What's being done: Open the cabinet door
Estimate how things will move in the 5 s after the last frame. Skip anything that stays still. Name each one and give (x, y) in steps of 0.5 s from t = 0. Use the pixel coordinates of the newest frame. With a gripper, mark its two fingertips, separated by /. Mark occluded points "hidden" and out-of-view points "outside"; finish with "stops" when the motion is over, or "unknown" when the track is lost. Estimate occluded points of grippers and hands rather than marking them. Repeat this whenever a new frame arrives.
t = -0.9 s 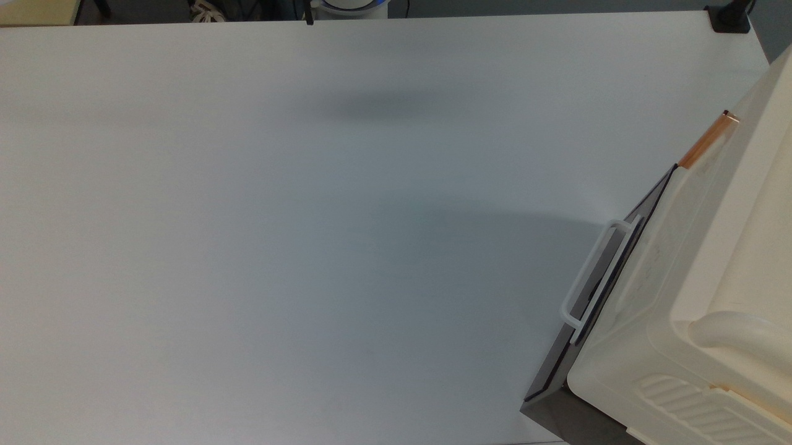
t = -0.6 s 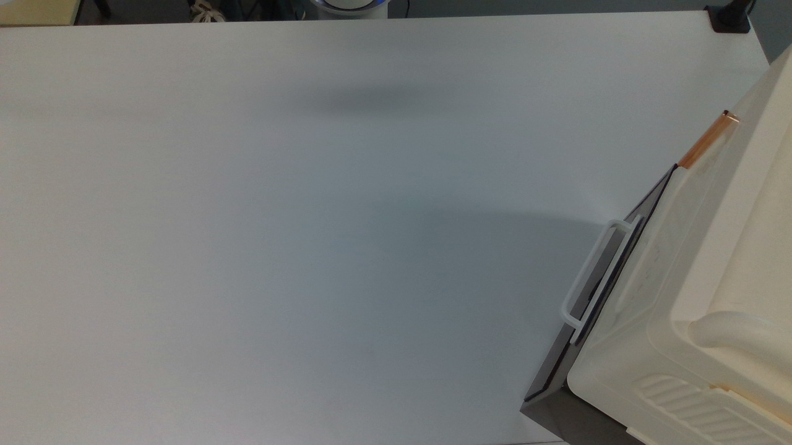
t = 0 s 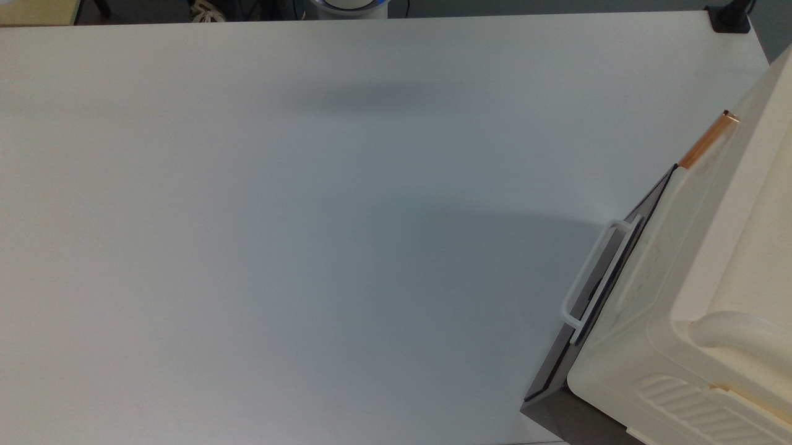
cream cabinet door with copper handle: (668, 229) (668, 229) (668, 229) (668, 229) (668, 229) (668, 229) (668, 229) (667, 228) (637, 215) (618, 212) (607, 210)
gripper: outside/(284, 5) (219, 2)/(290, 8) (288, 19)/(362, 8) (475, 92)/(541, 60) (636, 127)/(685, 90) (674, 157)/(711, 128) (699, 146)/(708, 138) (700, 143)/(707, 137) (608, 113)/(618, 106) (366, 81)/(407, 67) (334, 56)/(408, 43)

